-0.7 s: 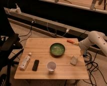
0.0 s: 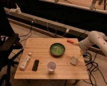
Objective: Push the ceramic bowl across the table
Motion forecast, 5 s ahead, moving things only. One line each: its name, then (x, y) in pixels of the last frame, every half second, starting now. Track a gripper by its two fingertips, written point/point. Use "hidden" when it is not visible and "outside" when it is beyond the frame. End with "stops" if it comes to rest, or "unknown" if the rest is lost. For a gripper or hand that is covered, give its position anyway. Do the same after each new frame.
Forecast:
robot's right gripper: (80, 56)/(73, 46) (80, 56)/(73, 46) (80, 56)/(73, 46) (77, 54)/(73, 48) (75, 54)/(72, 50) (75, 53)/(72, 49) (73, 52)/(70, 48) (73, 54)/(71, 51) (74, 54)/(71, 50) (72, 54)/(69, 51) (73, 54)/(70, 50)

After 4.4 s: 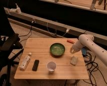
robot's right gripper: (71, 54)/(69, 51) (73, 53)/(70, 50) (71, 53)/(68, 50) (71, 55)/(68, 52) (70, 56)/(68, 53) (70, 55)/(67, 52) (70, 55)/(67, 52) (68, 54)/(68, 53) (66, 54)/(65, 54) (64, 56)/(62, 53) (66, 56)/(63, 53)

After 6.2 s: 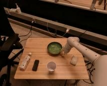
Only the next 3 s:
green ceramic bowl: (55, 49) (54, 48) (53, 48) (51, 47) (50, 47) (49, 47) (47, 47)
robot's right gripper: (63, 56)/(60, 53) (62, 52)/(61, 51) (61, 48)/(60, 47) (62, 50)/(58, 47) (61, 50)/(58, 47) (59, 50)/(58, 48) (55, 49)/(54, 49)

